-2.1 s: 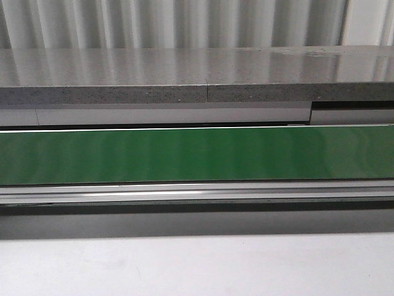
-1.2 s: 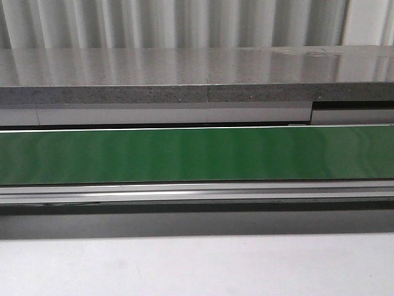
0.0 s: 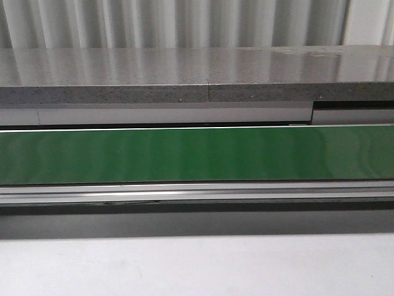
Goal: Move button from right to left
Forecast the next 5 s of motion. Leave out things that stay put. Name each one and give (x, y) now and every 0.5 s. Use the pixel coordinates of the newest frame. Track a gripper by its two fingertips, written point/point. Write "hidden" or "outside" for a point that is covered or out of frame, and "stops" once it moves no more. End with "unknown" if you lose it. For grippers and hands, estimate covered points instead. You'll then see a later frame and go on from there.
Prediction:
yellow push button with black and blue body: hidden hidden hidden hidden hidden hidden hidden hidden hidden (393, 138) (377, 139)

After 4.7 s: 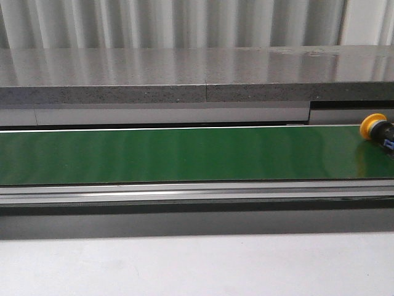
yellow push button with black and blue body: (393, 139) (367, 139) (342, 140) (320, 141) (295, 141) (273, 142) (250, 142) (230, 143) (209, 143) (186, 143) (172, 144)
robot's left gripper: outside outside outside outside outside outside outside outside (49, 96)/(95, 89) (149, 142)/(193, 136) (160, 169)/(198, 165)

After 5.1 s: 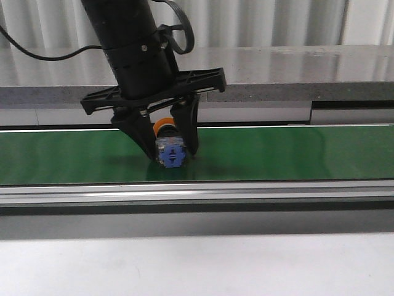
yellow push button with black and blue body: (169, 144) (143, 117) (6, 80) hidden hidden hidden hidden hidden hidden hidden hidden
robot's left gripper: (161, 168)/(191, 165) (132, 140)/(159, 139) outside/(8, 101) outside outside outside outside outside outside outside outside

